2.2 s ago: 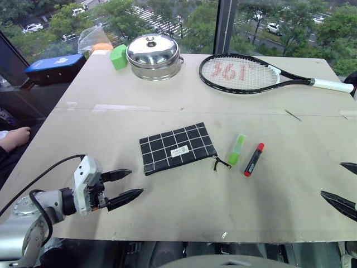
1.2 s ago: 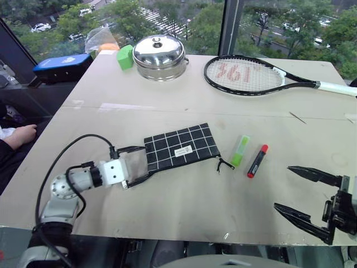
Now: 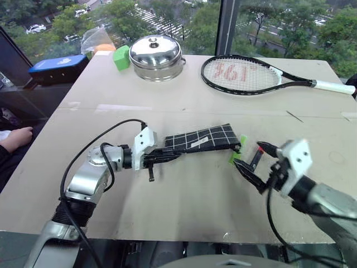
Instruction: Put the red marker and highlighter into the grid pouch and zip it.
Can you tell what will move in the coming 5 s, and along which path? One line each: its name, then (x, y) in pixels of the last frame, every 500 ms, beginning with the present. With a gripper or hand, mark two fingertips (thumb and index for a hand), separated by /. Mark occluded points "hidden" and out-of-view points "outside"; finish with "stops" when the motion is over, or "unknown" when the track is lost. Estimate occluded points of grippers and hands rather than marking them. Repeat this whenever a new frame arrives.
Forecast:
black grid pouch: (202, 140) (201, 138) (201, 136) (204, 130) (204, 130) (204, 130) (204, 131) (205, 132) (207, 135) (210, 139) (215, 141)
left gripper: (181, 151)/(181, 155) (182, 152)/(183, 155) (182, 150)/(183, 153) (185, 143)/(186, 145) (188, 144)/(189, 147) (191, 145)/(192, 148) (194, 144)/(195, 147) (195, 144)/(197, 147) (199, 147)/(201, 150) (205, 152)/(206, 155) (210, 155)/(211, 159)
right gripper: (257, 142)/(233, 160) (232, 145)/(229, 149) (235, 142)/(233, 144) (233, 135)/(230, 137) (230, 132)/(228, 135) (226, 131)/(224, 134) (222, 135)/(220, 137) (223, 136)/(221, 138) (225, 138)/(223, 140) (227, 141)/(225, 144) (228, 143)/(225, 146)

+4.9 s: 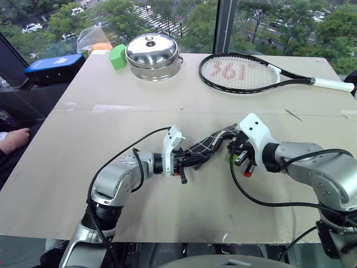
black grid pouch: (213, 143) (219, 135) (223, 130) (224, 135) (223, 132) (222, 128) (228, 124) (203, 114) (215, 118) (227, 122) (230, 121)
left gripper: (210, 155)/(211, 159) (209, 154)/(211, 157) (210, 151)/(211, 154) (213, 145)/(214, 147) (213, 140)/(214, 143) (213, 137)/(214, 140) (217, 135)/(218, 138) stops
right gripper: (229, 144)/(227, 147) (225, 146)/(223, 149) (223, 148)/(221, 151) (226, 148)/(225, 150) (232, 140)/(230, 143) (234, 133)/(232, 136) (224, 131)/(222, 134) (206, 138)/(205, 141) (219, 131)/(217, 134) (231, 123)/(230, 126) (225, 127)/(224, 130)

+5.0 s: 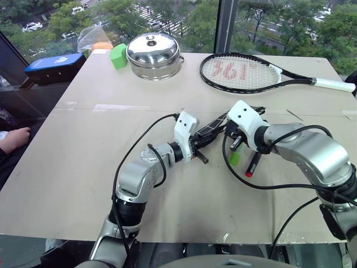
black grid pouch: (230, 121) (233, 119) (243, 115) (247, 115) (240, 122) (230, 128) (221, 127) (210, 121) (204, 117) (207, 120) (223, 130)
green highlighter: (237, 150) (237, 150) (237, 150) (237, 150) (237, 150) (237, 150) (237, 150) (237, 149) (240, 142) (244, 128) (239, 134)
red and black marker: (255, 160) (255, 160) (255, 160) (255, 160) (255, 160) (254, 160) (254, 160) (254, 160) (259, 162) (275, 168) (302, 181)
left gripper: (216, 132)/(218, 135) (219, 130)/(221, 133) (226, 127)/(228, 130) (228, 126)/(230, 130) (224, 130)/(225, 134) (220, 131)/(222, 135) (208, 130)/(209, 134) (195, 125)/(196, 128) (189, 122)/(190, 125) (193, 125)/(194, 128) (208, 129)/(209, 133)
right gripper: (225, 127)/(224, 130) (223, 131)/(221, 133) (229, 133)/(222, 142) (238, 130)/(229, 142) (251, 118)/(247, 124) (235, 124)/(232, 133) (232, 116)/(223, 139) (237, 130)/(228, 145) (242, 142)/(235, 145) (245, 129)/(241, 133) (246, 130)/(237, 142)

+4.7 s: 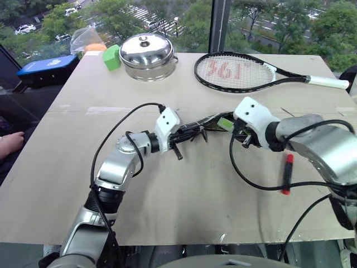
black grid pouch: (213, 125) (230, 133) (243, 139) (242, 136) (243, 129) (245, 127) (240, 134) (238, 135) (235, 131) (238, 127) (230, 125)
green highlighter: (233, 128) (244, 137) (252, 144) hidden (249, 128) (252, 130) (247, 135) (246, 135) (242, 133) hidden hidden
red and black marker: (288, 174) (312, 185) (321, 190) (314, 187) (315, 187) (316, 187) (315, 186) (319, 180) (274, 147) (245, 128) hidden
left gripper: (200, 127)/(201, 131) (214, 131)/(215, 134) (226, 133)/(227, 137) (227, 130)/(228, 133) (226, 124)/(227, 127) (225, 122)/(226, 125) (218, 125)/(219, 128) (216, 126)/(218, 129) (213, 123)/(214, 126) (220, 123)/(221, 126) (213, 123)/(214, 126)
right gripper: (238, 127)/(234, 132) (252, 131)/(239, 149) (260, 134)/(242, 156) (258, 130)/(241, 153) (252, 124)/(235, 153) (263, 112)/(241, 139) (320, 185)/(306, 190) (324, 194)/(315, 197) (292, 151)/(289, 158) (247, 126)/(245, 131) (237, 111)/(226, 130)
human hand: (24, 133)/(22, 139) (29, 130)/(28, 136) (31, 128)/(30, 134) (30, 129)/(28, 135) (30, 128)/(28, 135) (31, 127)/(30, 133) (32, 128)/(31, 134) (32, 130)/(30, 136) (31, 128)/(29, 134) (26, 132)/(24, 138) (30, 128)/(28, 134)

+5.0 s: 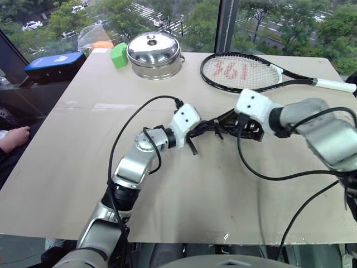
black grid pouch: (230, 125) (221, 115) (226, 117) (226, 118) (223, 118) (224, 119) (222, 119) stops
left gripper: (213, 123)/(214, 126) (203, 114)/(204, 117) (205, 115)/(207, 118) (205, 116)/(206, 119) (202, 116)/(204, 119) (203, 116)/(204, 119) (201, 116)/(202, 119) (200, 119)/(201, 122) stops
right gripper: (237, 111)/(226, 130) (232, 112)/(215, 125) (215, 116)/(202, 127) (205, 119)/(195, 128) (198, 122)/(193, 128) (196, 125)/(193, 128) (200, 125)/(198, 128) (202, 123)/(200, 126) (203, 120)/(202, 123) (218, 117)/(217, 120) (250, 116)/(248, 119)

